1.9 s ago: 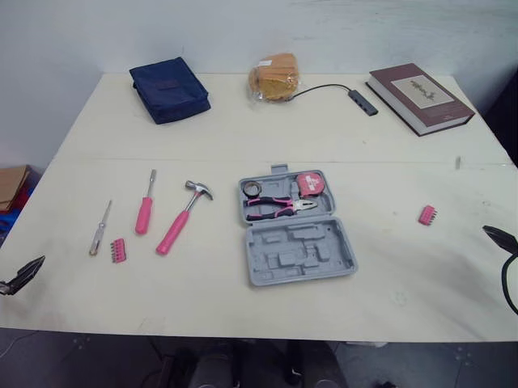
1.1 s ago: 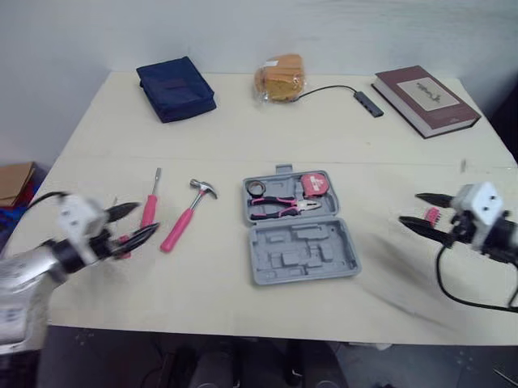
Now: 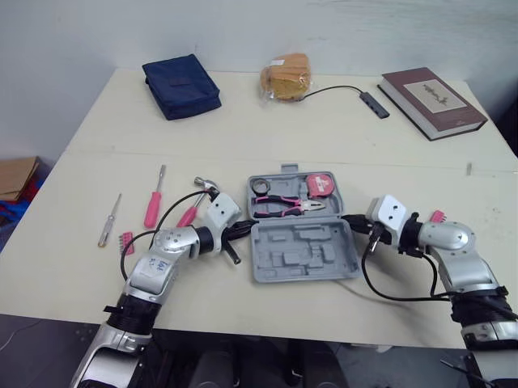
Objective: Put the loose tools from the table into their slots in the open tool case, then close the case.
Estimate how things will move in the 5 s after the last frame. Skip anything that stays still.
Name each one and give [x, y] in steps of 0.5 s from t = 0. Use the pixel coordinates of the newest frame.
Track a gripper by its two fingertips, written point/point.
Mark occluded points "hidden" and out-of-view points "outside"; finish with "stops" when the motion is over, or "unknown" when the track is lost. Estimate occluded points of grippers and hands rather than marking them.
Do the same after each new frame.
grey tool case: [301, 226] [297, 237] [296, 242] [298, 243] [294, 242] [286, 242] [287, 242] [291, 242] stops
clear tester screwdriver: [109, 222] [108, 223] [109, 223] [111, 222] [106, 225] [95, 233] [96, 232] [100, 229] [114, 213] [131, 192] [237, 223]
pink-handled hammer: [191, 213] [190, 213] [191, 213] [192, 212] [188, 214] [179, 219] [180, 218] [183, 217] [186, 215] stops
pink bit holder: [126, 243] [126, 244] [126, 244] [128, 242] [123, 246] [113, 253] [115, 252] [118, 249] [121, 247] [124, 245] hidden
left gripper: [258, 223]/[257, 221] [254, 231]/[252, 228] [242, 236]/[241, 233] [151, 228]/[131, 214] [49, 234]/[31, 213] [21, 241]/[0, 226] [81, 234]/[45, 230] [111, 228]/[76, 227] [125, 213]/[103, 211] [138, 196]/[130, 192] [237, 229]/[236, 219]
right gripper: [342, 218]/[342, 216] [337, 231]/[339, 229] [348, 240]/[349, 237] [420, 251]/[440, 231] outside [468, 253]/[504, 225] [412, 233]/[441, 194] [363, 235]/[384, 187] [350, 238]/[367, 187] [344, 240]/[359, 187] [367, 259]/[382, 213]

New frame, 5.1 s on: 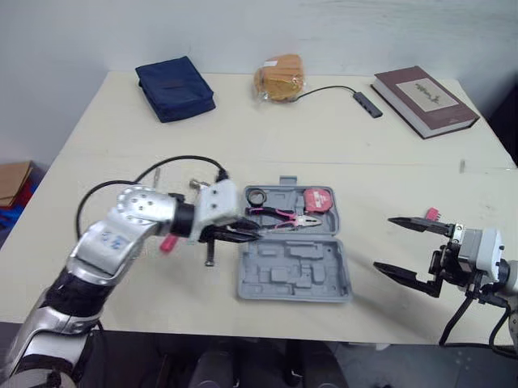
grey tool case: [293, 242] [294, 242] [294, 240] [291, 236] [290, 235] [290, 235] [290, 236] [288, 237] [286, 238] stops
clear tester screwdriver: [262, 231] [289, 251] [284, 242] [283, 236] [282, 234] [282, 235] [282, 235] [280, 237] [277, 239] [276, 239] [273, 238]
left gripper: [261, 238]/[261, 227] [280, 253]/[278, 247] [280, 246]/[279, 240] [278, 252]/[283, 227] [297, 233]/[301, 216] [296, 223]/[296, 219] [285, 233]/[285, 230] [284, 235]/[284, 232] [282, 237]/[282, 234] [262, 213]/[257, 198] [134, 232]/[122, 212]
right gripper: [373, 264]/[388, 219] [371, 278]/[385, 233] [367, 280]/[384, 235] [366, 280]/[382, 235] [366, 282]/[381, 237] [365, 282]/[381, 238] [365, 281]/[382, 237] [366, 281]/[383, 238] [367, 282]/[384, 239] [401, 281]/[418, 238] outside

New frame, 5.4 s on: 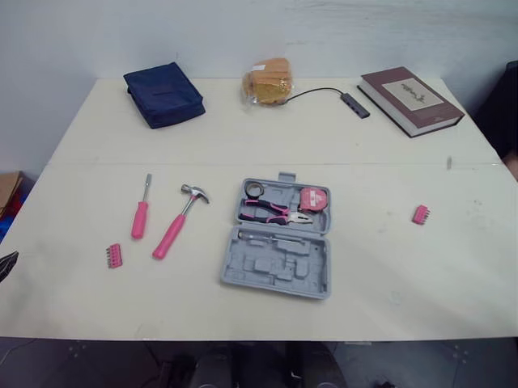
pink-handled hammer: [179, 221] [177, 221] [175, 221] [177, 221] [183, 218] [254, 215] [280, 239] [285, 251] stops
pink bit holder: [114, 255] [112, 257] [110, 258] hidden hidden hidden [121, 247] stops
left gripper: [19, 252]/[0, 230] [79, 243]/[56, 225] [140, 235]/[111, 219] [184, 232]/[155, 219] [188, 228]/[174, 221] [237, 230]/[235, 215] [266, 248]/[267, 233] [275, 257]/[278, 240] [292, 249]/[299, 226] [298, 244]/[301, 231] [289, 248]/[288, 244]
right gripper: outside outside [367, 246]/[385, 201] [345, 249]/[360, 203] [337, 251]/[351, 203] [356, 256]/[370, 210] [363, 272]/[376, 227] [361, 279]/[374, 233] [357, 275]/[370, 230] stops

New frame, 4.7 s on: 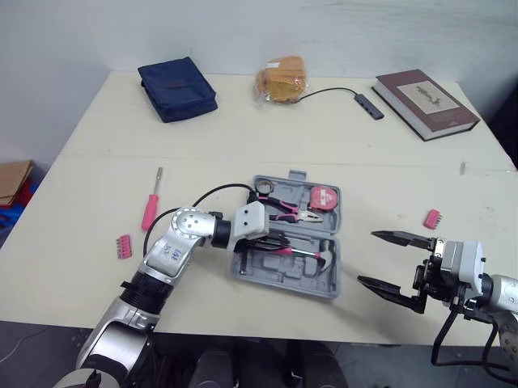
grey tool case: [289, 235] [287, 235] [290, 238] [288, 240] [285, 239] [281, 238] [277, 237] [277, 237] [281, 237] stops
clear tester screwdriver: [279, 235] [278, 235] [280, 239] [279, 240] [275, 239] [270, 238] [266, 238] [266, 238] [270, 237] stops
pink-handled hammer: [287, 250] [286, 251] [287, 253] [285, 256] [283, 255] [279, 254] [276, 253] [275, 253] [279, 253] stops
pink bit holder: [124, 247] [123, 247] [129, 248] [127, 251] [121, 254] [116, 256] [111, 259] [111, 259] [115, 255] [116, 254] [118, 248]
left gripper: [291, 246]/[290, 241] [287, 250]/[287, 246] [289, 253]/[288, 249] [293, 250]/[292, 246] [231, 239]/[219, 221] [147, 237]/[119, 211] [96, 251]/[57, 237] [87, 256]/[42, 255] [134, 252]/[91, 259] [144, 251]/[103, 257] [138, 241]/[103, 245]
right gripper: [357, 277]/[371, 233] [357, 278]/[372, 234] [359, 280]/[374, 237] [370, 278]/[387, 235] [430, 274]/[457, 239] [475, 269]/[511, 242] [458, 263]/[494, 237] [411, 257]/[437, 225] [333, 252]/[341, 207] [318, 253]/[325, 206] [320, 255]/[327, 208]

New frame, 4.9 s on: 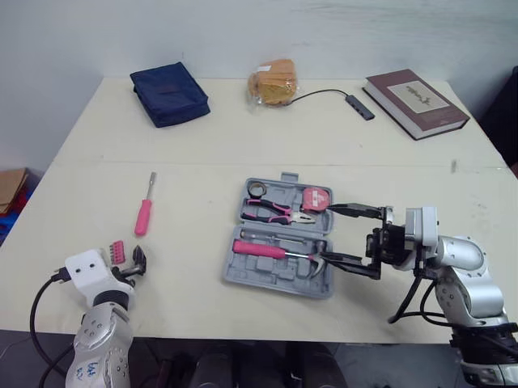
pink bit holder: [117, 252] [122, 231] [126, 209] [172, 229] [218, 249] [246, 260] [248, 257] stops
left gripper: [138, 245]/[101, 250] [137, 228]/[111, 228] [135, 210]/[121, 206] [177, 232]/[168, 225] [219, 254]/[215, 244] [247, 267]/[246, 254] [252, 268]/[253, 249] [253, 263]/[255, 245] [248, 250]/[250, 242] [249, 247]/[250, 243] [246, 255]/[247, 251]
right gripper: [319, 255]/[326, 207] [323, 258]/[330, 210] [327, 261]/[334, 213] [331, 268]/[339, 220] [336, 275]/[344, 227] [336, 277]/[345, 229] [331, 273]/[340, 224] [328, 272]/[337, 223] [330, 273]/[339, 225] stops

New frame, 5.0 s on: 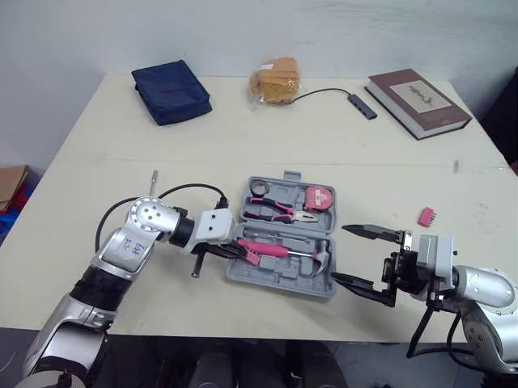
left gripper: [246, 255]/[247, 251] [251, 250]/[251, 246] [249, 242]/[250, 238] [250, 248]/[250, 244] [246, 253]/[248, 245] [241, 252]/[248, 232] [242, 257]/[251, 238] [241, 259]/[251, 243] [241, 262]/[248, 248] [246, 262]/[250, 248] [252, 262]/[258, 236]

